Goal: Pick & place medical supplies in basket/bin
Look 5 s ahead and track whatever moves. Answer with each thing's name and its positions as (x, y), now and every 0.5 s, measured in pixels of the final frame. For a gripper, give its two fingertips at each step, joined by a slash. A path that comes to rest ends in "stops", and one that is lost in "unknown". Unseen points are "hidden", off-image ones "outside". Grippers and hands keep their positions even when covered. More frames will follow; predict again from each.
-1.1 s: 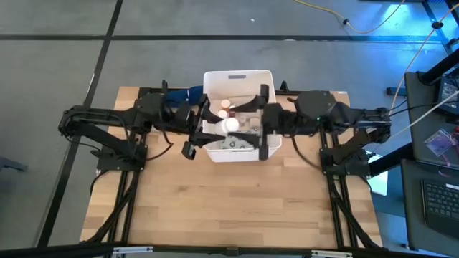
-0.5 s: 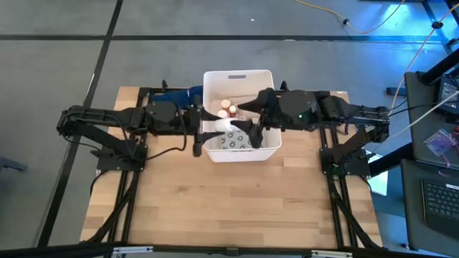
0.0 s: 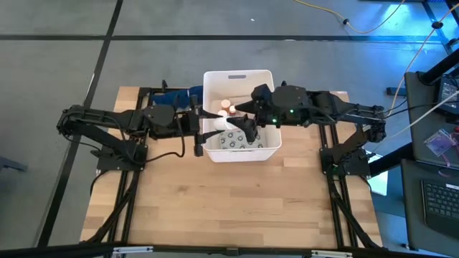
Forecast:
robot's left gripper: (223, 117)/(225, 129) (223, 114)/(225, 126) (220, 112)/(222, 126) (189, 98)/(195, 112) (169, 83)/(177, 96) (163, 77)/(173, 89) stops
robot's right gripper: (227, 119)/(235, 108) (224, 123)/(230, 114) (225, 124)/(228, 117) (227, 109)/(232, 102) (228, 125)/(231, 118) (229, 133)/(231, 126) (229, 133)/(231, 126) (228, 135)/(232, 124) (228, 136)/(232, 123) (226, 133)/(231, 119) (229, 120)/(234, 105)

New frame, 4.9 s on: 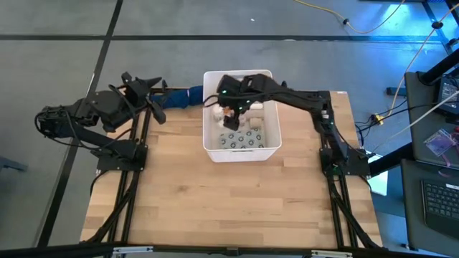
robot's left gripper: (162, 78)/(172, 89) (162, 87)/(170, 97) (146, 94)/(150, 102) (152, 103)/(156, 111) (168, 115)/(172, 122) (173, 120)/(178, 126) (170, 116)/(176, 123) stops
robot's right gripper: (226, 123)/(232, 108) (245, 110)/(249, 92) (275, 113)/(279, 95) (297, 125)/(299, 108) (302, 130)/(303, 114) (298, 133)/(299, 118) (290, 132)/(294, 118) stops

